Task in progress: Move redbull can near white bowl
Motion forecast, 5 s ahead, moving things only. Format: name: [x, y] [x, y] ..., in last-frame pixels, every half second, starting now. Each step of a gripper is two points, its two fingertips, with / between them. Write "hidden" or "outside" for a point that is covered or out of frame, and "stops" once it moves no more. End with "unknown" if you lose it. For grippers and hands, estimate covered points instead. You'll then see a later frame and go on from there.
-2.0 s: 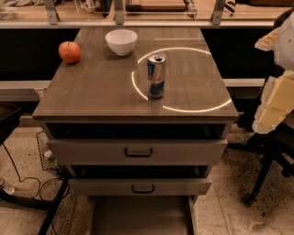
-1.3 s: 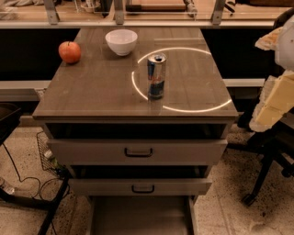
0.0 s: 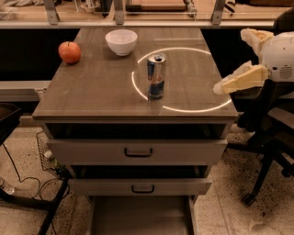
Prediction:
Red Bull can: [157, 76] [157, 76] [157, 76] [157, 76] [157, 76] [157, 76] [157, 76] [156, 76] [155, 76] [154, 74] [161, 61]
robot gripper: [216, 90]/[243, 34] [208, 90]/[234, 37] [186, 93]/[206, 45] [172, 96]/[189, 54] [161, 95]/[177, 57] [153, 90]/[167, 56] [145, 86]/[158, 56] [144, 78]/[151, 60] [143, 76]/[147, 62] [143, 74]/[147, 61] [151, 59]/[155, 48]

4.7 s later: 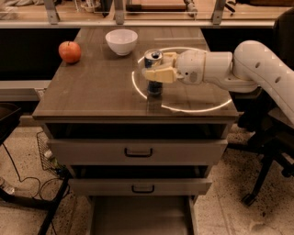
Red Bull can: [154, 73] [165, 56] [172, 43] [176, 32] [181, 21] [176, 17] [168, 13] [162, 10] [163, 7] [163, 18] [155, 29]
robot gripper: [143, 73]/[147, 59] [155, 53]/[159, 42] [161, 39]/[166, 29] [166, 27]/[171, 18] [170, 16]/[175, 7] [166, 11]/[171, 3] [158, 8]/[163, 1] [152, 5]/[157, 0] [153, 2]/[159, 0] [153, 12]/[161, 7] [145, 24]/[153, 18]

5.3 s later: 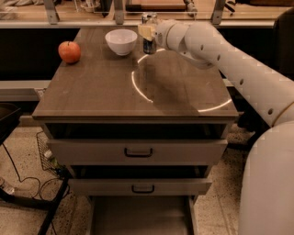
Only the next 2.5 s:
Red Bull can: [150, 34] [151, 36] [155, 38] stops
robot gripper: [139, 29]/[147, 23] [141, 32]/[149, 25] [145, 34]/[153, 27] stops

